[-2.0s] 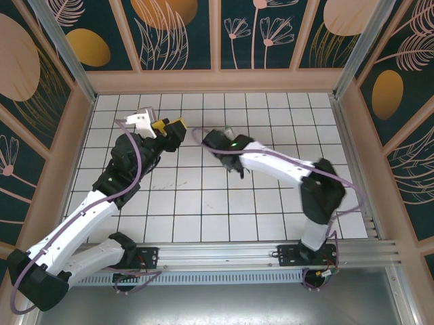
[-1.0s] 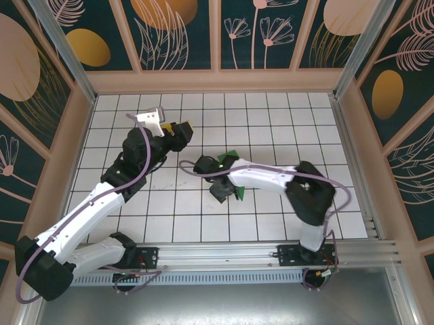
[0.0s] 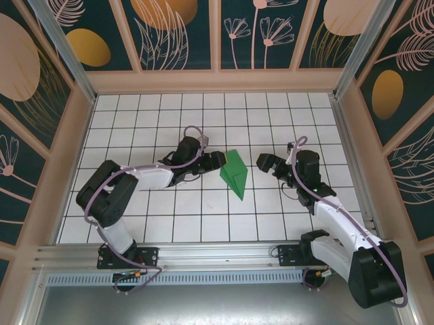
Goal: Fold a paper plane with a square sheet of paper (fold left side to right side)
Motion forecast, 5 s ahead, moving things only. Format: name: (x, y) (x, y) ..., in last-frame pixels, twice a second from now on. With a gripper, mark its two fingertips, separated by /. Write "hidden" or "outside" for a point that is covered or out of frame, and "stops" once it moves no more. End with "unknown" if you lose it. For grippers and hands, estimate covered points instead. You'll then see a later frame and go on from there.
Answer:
green paper: (234, 173) (235, 173) (231, 175) (232, 178) (232, 180) (229, 181) (227, 182) (225, 181) (223, 180) (225, 181) (230, 181)
robot's left gripper: (215, 163)/(225, 159) (225, 160)/(226, 160) (222, 163)/(222, 163) (224, 166)/(224, 166) (224, 167)/(224, 167) (212, 158)/(220, 159) (220, 175)/(229, 180) (223, 191)/(235, 199) (216, 190)/(226, 197) (219, 192)/(222, 194) (225, 192)/(226, 193)
robot's right gripper: (259, 157)/(275, 163) (254, 162)/(266, 167) (244, 165)/(251, 167) (239, 167)/(243, 168) (238, 169)/(240, 169) (241, 169)/(242, 169) (231, 168)/(232, 168) (231, 166)/(231, 167) (230, 169)/(231, 169) (230, 169)/(231, 169) (247, 149)/(255, 152)

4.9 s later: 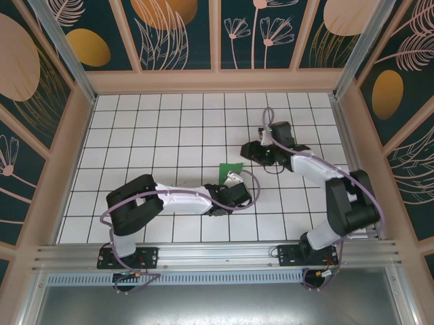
green paper: (229, 181) (235, 177) (234, 174) (233, 171) stops
robot's left gripper: (224, 193)/(225, 194) (230, 192)/(231, 192) (233, 189)/(233, 189) (232, 186)/(233, 187) (227, 181)/(227, 181) (231, 179)/(231, 179) (232, 183)/(232, 183) (233, 183)/(233, 183) (233, 182)/(235, 181) (230, 179)/(233, 178) (231, 178)/(231, 178)
robot's right gripper: (240, 153)/(247, 156) (252, 162)/(261, 167) (250, 165)/(259, 170) (248, 170)/(255, 174) (244, 168)/(251, 172) (240, 171)/(247, 174) (239, 169)/(245, 173) (236, 166)/(242, 170) stops

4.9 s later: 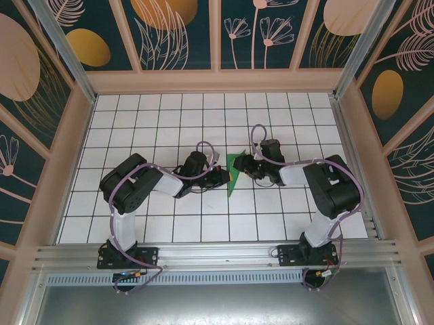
robot's left gripper: (231, 178)/(232, 178) (231, 180)/(231, 179) (230, 179)/(231, 179) (230, 179)/(231, 179) (227, 172)/(231, 170) (230, 170)/(231, 170) (229, 171)/(230, 170) (229, 170)/(230, 170) (229, 170)/(230, 170) (230, 171)/(230, 171) (224, 163)/(227, 163)
robot's right gripper: (234, 164)/(241, 168) (241, 161)/(249, 165) (240, 163)/(247, 167) (235, 163)/(242, 166) (236, 163)/(242, 166) (236, 163)/(242, 166) (236, 163)/(243, 166) (237, 159)/(238, 159) (235, 162)/(237, 162) stops

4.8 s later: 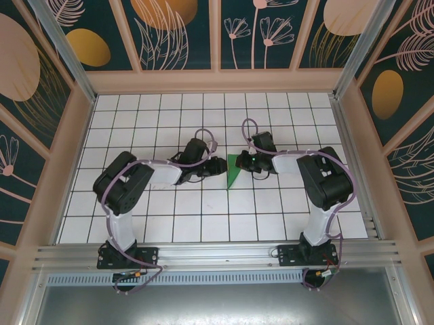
robot's left gripper: (224, 168)/(228, 167) (234, 176)/(236, 176) (235, 183)/(237, 183) (235, 187)/(238, 186) (236, 189)/(239, 188) (237, 189)/(240, 189) stops

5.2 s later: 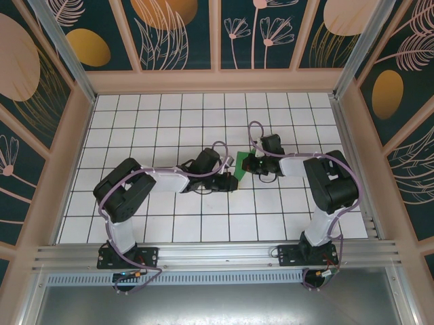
robot's left gripper: (237, 187)/(239, 187) (236, 190)/(238, 190) (235, 192)/(238, 192) (231, 183)/(233, 183) (236, 174)/(237, 174) stops
robot's right gripper: (243, 166)/(243, 166) (243, 166)/(243, 166) (243, 166)/(243, 166) (242, 165)/(242, 165) (241, 165)/(241, 165) (240, 165)/(241, 165) (241, 164)/(241, 164) (243, 161)/(244, 161) (248, 153)/(248, 153) (254, 144)/(254, 145) (250, 154)/(250, 154)

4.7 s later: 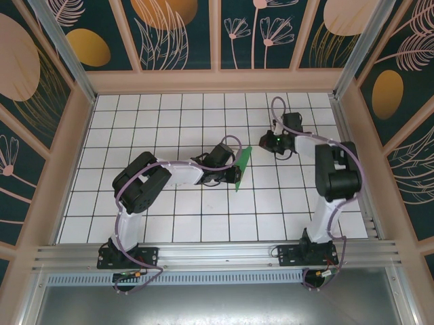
robot's left gripper: (238, 177)/(239, 177) (238, 177)/(239, 177) (237, 177)/(239, 177) (237, 177)/(239, 177) (238, 177)/(239, 177) (236, 179)/(237, 179) (241, 178)/(242, 179) (241, 181)/(242, 181) (238, 186)/(239, 186) (237, 190)/(238, 190) (236, 192)/(237, 193)
robot's right gripper: (259, 144)/(260, 144) (242, 163)/(242, 163) (240, 169)/(240, 169) (241, 167)/(241, 167) (243, 151)/(244, 151) (244, 155)/(244, 155) stops

